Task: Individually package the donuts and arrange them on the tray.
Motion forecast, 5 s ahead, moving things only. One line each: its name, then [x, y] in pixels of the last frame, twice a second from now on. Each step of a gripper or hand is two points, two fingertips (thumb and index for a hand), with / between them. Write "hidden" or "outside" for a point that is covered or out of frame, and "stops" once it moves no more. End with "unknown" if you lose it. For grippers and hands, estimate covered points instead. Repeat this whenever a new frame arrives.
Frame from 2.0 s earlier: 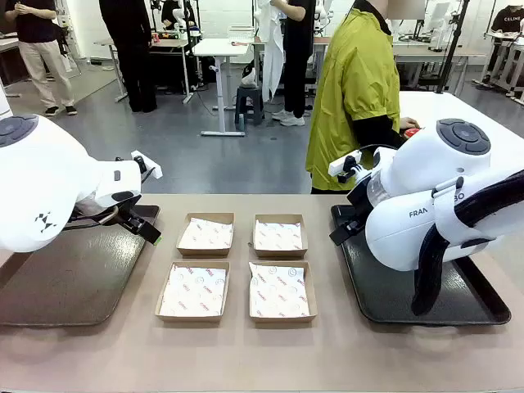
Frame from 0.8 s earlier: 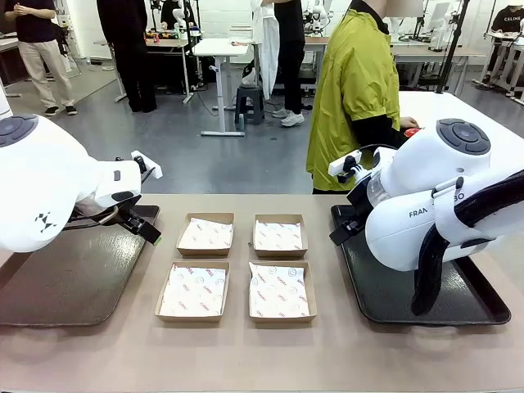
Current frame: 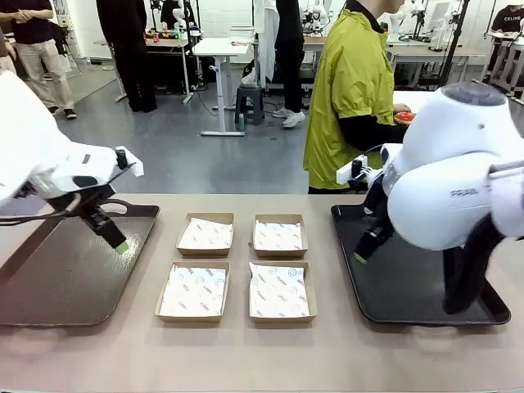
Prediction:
chocolate donut: hidden hidden hidden [372, 128] [322, 134] [285, 141] [263, 147] [261, 154] [258, 158] [253, 158] [257, 155]
yellow donut: hidden hidden hidden [349, 130] [293, 132] [254, 138] [227, 144] [221, 152] [216, 158] [212, 161] [216, 157]
red donut: [406, 119] [394, 118] [382, 117] [355, 118] [316, 123] [289, 128] [270, 134] [262, 139] [256, 142] [250, 142] [254, 140]
dark donut with white sprinkles: hidden hidden hidden [331, 121] [286, 121] [256, 125] [235, 130] [224, 137] [215, 142] [210, 144] [215, 141]
small black serving tray: [409, 128] [398, 129] [386, 130] [356, 132] [306, 136] [269, 141] [245, 147] [239, 155] [234, 160] [231, 161] [235, 157]
hand on the left: outside outside outside [314, 126]/[308, 132] [261, 124]/[256, 129] [227, 127]/[222, 131] [201, 132]/[196, 136] [188, 141]/[182, 146] [178, 147]/[171, 153] [172, 151]/[166, 158] [179, 149]/[172, 155]
hand on the right: [406, 111]/[411, 112] [405, 114]/[412, 115] [405, 117]/[413, 118] [385, 122]/[394, 125] [345, 131]/[353, 135] [316, 140]/[324, 145] [297, 146]/[306, 152] [295, 150]/[304, 156] [292, 152]/[301, 158] [287, 151]/[295, 157] [291, 148]/[299, 154]
robot's left gripper: [126, 250]/[105, 228] [94, 244]/[73, 221] [99, 226]/[77, 217] [47, 165]/[52, 197] outside/[9, 215] outside stops
robot's right gripper: [384, 235]/[359, 258] [417, 226]/[394, 256] [409, 237]/[386, 254] [447, 231]/[454, 211] [484, 242]/[501, 204] [509, 234]/[522, 197] [505, 232]/[516, 195] stops

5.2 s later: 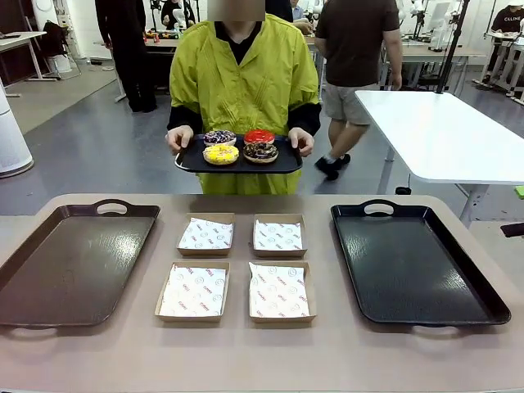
paper-lined cardboard box: [282, 291] [282, 291] [282, 291] [282, 291] [282, 291] [282, 291] [282, 291] [282, 291] [282, 291] [281, 291] [281, 269]
chocolate donut: [260, 152] [273, 147] [274, 143] stops
yellow donut: [220, 154] [236, 149] [237, 145] stops
red donut: [259, 138] [271, 133] [272, 130] stops
dark donut with white sprinkles: [219, 139] [234, 134] [235, 131] stops
small black serving tray: [238, 155] [253, 149] [254, 145] stops
hand on the left: [184, 146]/[178, 151] [201, 142]/[195, 147] [202, 137]/[196, 142] stops
hand on the right: [295, 147]/[302, 152] [302, 141]/[311, 147] [304, 138]/[312, 143] [304, 137]/[312, 142] stops
robot's right gripper: [505, 232]/[517, 195] [502, 229]/[513, 192] [421, 199]/[402, 164] [359, 232]/[319, 218] [351, 284]/[310, 282] [350, 282]/[309, 279] [350, 282]/[308, 279] [326, 284]/[287, 285] [317, 286]/[293, 287] [307, 286]/[304, 287] [304, 272]/[304, 272]

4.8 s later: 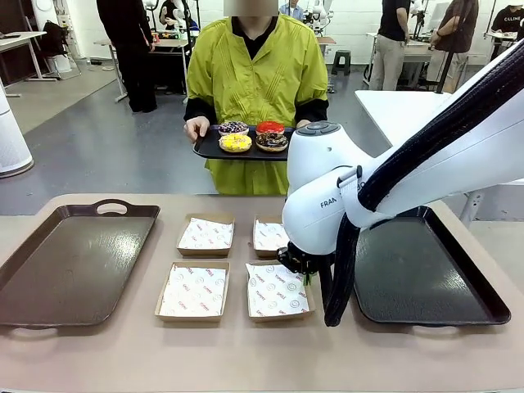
paper-lined cardboard box: [280, 291] [283, 237] [287, 183] [282, 162] [280, 162] [281, 163] [281, 163] [282, 164] [282, 164] [339, 164] [390, 187]
chocolate donut: [272, 142] [269, 142] [267, 142] [264, 141] [262, 142] [262, 138] [265, 127] [282, 159] [279, 162] [331, 162] [381, 188]
yellow donut: [235, 143] [233, 144] [230, 144] [228, 145] [227, 147] [227, 149] [230, 154] [233, 156] [229, 154] [218, 150] [215, 152]
red donut: [269, 129] [267, 128] [265, 127] [264, 127] hidden hidden [263, 134] [265, 135] [262, 134] [252, 134] [250, 136]
dark donut with white sprinkles: [233, 129] [231, 129] [228, 129] [227, 130] [225, 132] [225, 134] [227, 139] [228, 141] [226, 139] [215, 137] [212, 139]
small black serving tray: [252, 143] [250, 143] [247, 143] [246, 144] [244, 146] [244, 148] [246, 152] [249, 154] [245, 152] [235, 150] [232, 152]
hand on the left: [202, 134]/[196, 140] [200, 134]/[193, 140] [198, 133]/[190, 140] [225, 126]/[223, 133] [259, 138]/[279, 135] [258, 136]/[280, 130] [256, 129]/[280, 121] [268, 161]/[291, 160] [210, 134]/[203, 147] [182, 140]/[176, 147] [178, 146]/[173, 151]
hand on the right: [300, 136]/[309, 142] [299, 136]/[307, 141] [297, 136]/[305, 141] outside outside outside outside outside outside [283, 142]/[291, 147] [284, 144]/[291, 149]
robot's left gripper: outside outside outside outside outside outside outside outside outside [21, 192]/[8, 229] [105, 224]/[68, 245]
robot's right gripper: [306, 282]/[305, 282] [311, 227]/[310, 227] [313, 170]/[313, 170] [308, 152]/[308, 152] [307, 152]/[306, 152] [308, 152]/[307, 152] [308, 152]/[307, 152] [308, 152]/[307, 152] [308, 153]/[307, 153] [356, 147]/[355, 147] [424, 170]/[424, 170]

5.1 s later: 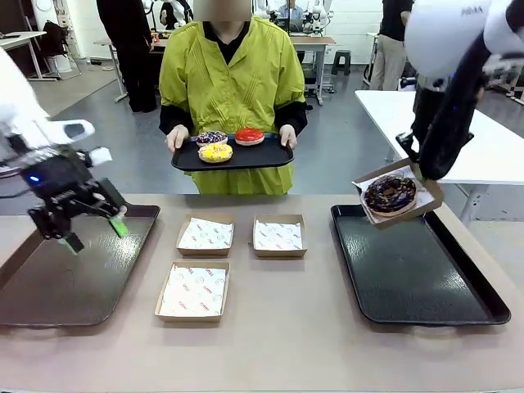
paper-lined cardboard box: [399, 193] [395, 213] [396, 227] [396, 227] [397, 235] [400, 257] [397, 268] [396, 274] [397, 279] [397, 283] [397, 283]
paper-lined cardboard box: [194, 291] [194, 291] [194, 291] [194, 291] [194, 291] [194, 291] [194, 291] [192, 291] [190, 291] [188, 291] [201, 246]
chocolate donut: [391, 195] [386, 215] [388, 228] [388, 228] [389, 236] [392, 258] [389, 269] [389, 276] [391, 280] [392, 285] [392, 285]
yellow donut: [215, 153] [221, 149] [232, 147] [234, 146] stops
red donut: [250, 137] [254, 134] [264, 132] [268, 132] stops
dark donut with white sprinkles: [212, 139] [217, 136] [228, 133] [231, 132] stops
small black serving tray: [232, 152] [238, 150] [249, 147] [252, 146] stops
hand on the left: [178, 147]/[173, 151] [183, 142]/[178, 147] [195, 138]/[189, 143] [198, 137]/[193, 142] [199, 136]/[194, 141] [199, 135]/[194, 140] [199, 134]/[194, 139] [199, 134]/[194, 139] [198, 134]/[194, 139] [198, 133]/[193, 138] [206, 125]/[197, 133]
hand on the right: [284, 145]/[292, 149] [288, 143]/[296, 147] [298, 142]/[305, 146] [301, 142]/[309, 146] stops
robot's left gripper: [119, 234]/[79, 250] [156, 269]/[114, 274] [169, 286]/[129, 286] [168, 286]/[128, 286] [169, 288]/[128, 287] [176, 295]/[135, 292] [178, 296]/[146, 294] [168, 294]/[159, 294] [167, 294]/[161, 293] [165, 292]/[164, 292] [163, 262]/[162, 262]
robot's right gripper: [425, 177]/[424, 177] [420, 213]/[419, 213] [421, 218]/[421, 218] [421, 218]/[420, 218] [422, 224]/[421, 224] [426, 246]/[425, 246] [425, 259]/[418, 258] [431, 268]/[408, 266] [438, 265]/[400, 262] [440, 263]/[398, 259] [456, 214]/[426, 191]

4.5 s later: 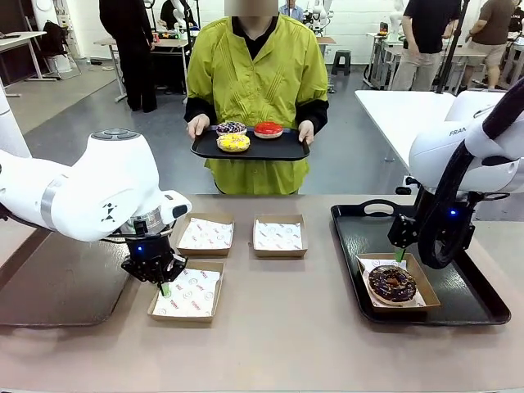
paper-lined cardboard box: [188, 291] [201, 246] [214, 200] [219, 184] [219, 182] [219, 182] [219, 183] [219, 184] [219, 183] [208, 185] [137, 206]
yellow donut: [233, 142] [234, 142] [234, 142] [234, 143] [234, 133] [235, 136] [228, 170] [222, 181] [224, 181] [215, 184] [149, 205]
hand on the left: [198, 133]/[193, 138] [206, 125]/[197, 133] [215, 117]/[201, 127] [239, 123]/[233, 133] [244, 124]/[244, 132] [244, 127]/[248, 133] [235, 160]/[241, 173] [216, 157]/[218, 169] [196, 136]/[192, 141] [194, 134]/[189, 140] [194, 138]/[187, 144]
robot's left gripper: [165, 292]/[164, 292] [163, 262]/[162, 262] [185, 201]/[185, 201] [192, 180]/[192, 180] [194, 179]/[193, 179] [194, 179]/[193, 179] [194, 179]/[193, 179] [193, 179]/[193, 179] [194, 179]/[193, 179] [188, 180]/[188, 180] [105, 194]/[104, 194]
robot's right gripper: [440, 263]/[398, 259] [456, 214]/[426, 191] outside/[522, 155] outside outside outside outside outside outside outside [443, 179]/[421, 145]

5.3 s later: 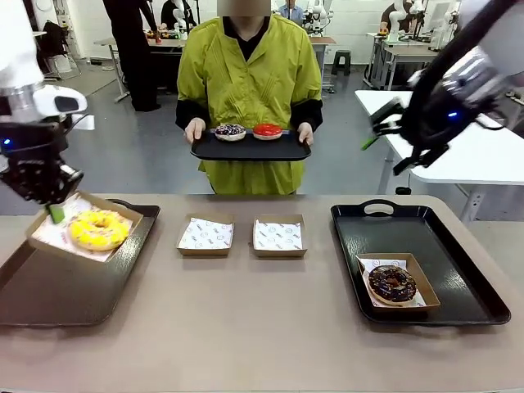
paper-lined cardboard box: [84, 230] [65, 245] [65, 245] [65, 246] [56, 250] [61, 265] [70, 270] [77, 276] [81, 280] [82, 285] [82, 288]
yellow donut: [99, 230] [79, 246] [80, 246] [80, 246] [69, 251] [74, 266] [83, 271] [90, 276] [95, 280] [94, 283] [93, 286]
robot's left gripper: [62, 218]/[61, 218] [36, 239]/[36, 239] [38, 239]/[37, 239] [38, 239]/[37, 239] [28, 241]/[27, 241] [35, 263]/[34, 262] [43, 264]/[43, 264] [52, 275]/[51, 275] [57, 276]/[56, 276] [74, 275]/[38, 276] [73, 275]/[40, 276]
robot's right gripper: [397, 172]/[366, 148] [361, 198]/[329, 180] [361, 198]/[328, 180] [360, 198]/[328, 181] [337, 209]/[302, 200] [321, 222]/[287, 217] [322, 233]/[288, 229] [320, 235]/[287, 231] [320, 237]/[287, 233] [313, 239]/[292, 237] [311, 240]/[294, 238]

